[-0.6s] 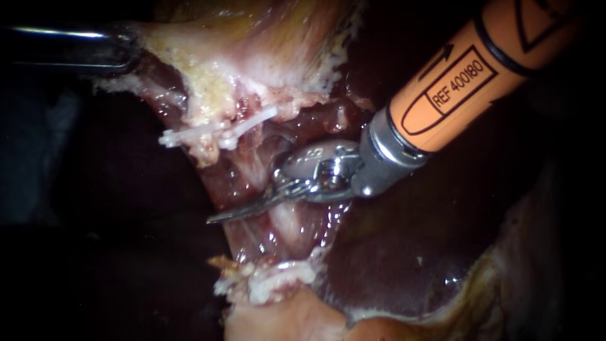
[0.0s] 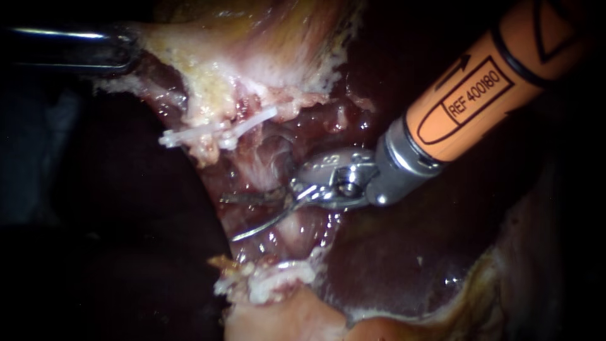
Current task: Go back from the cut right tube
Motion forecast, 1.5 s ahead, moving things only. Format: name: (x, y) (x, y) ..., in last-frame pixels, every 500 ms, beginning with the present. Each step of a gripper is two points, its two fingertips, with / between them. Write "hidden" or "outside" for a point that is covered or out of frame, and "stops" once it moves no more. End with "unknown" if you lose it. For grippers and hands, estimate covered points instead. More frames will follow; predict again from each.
yellowish gallbladder: (248, 59) (248, 59) (254, 60) (262, 62)
left gripper: (148, 36)/(138, 61) (147, 36)/(138, 61) (155, 39)/(146, 64) (169, 45)/(159, 68)
right gripper: (221, 199)/(232, 240) (305, 183)/(308, 235) (369, 172)/(371, 228) (377, 170)/(379, 227)

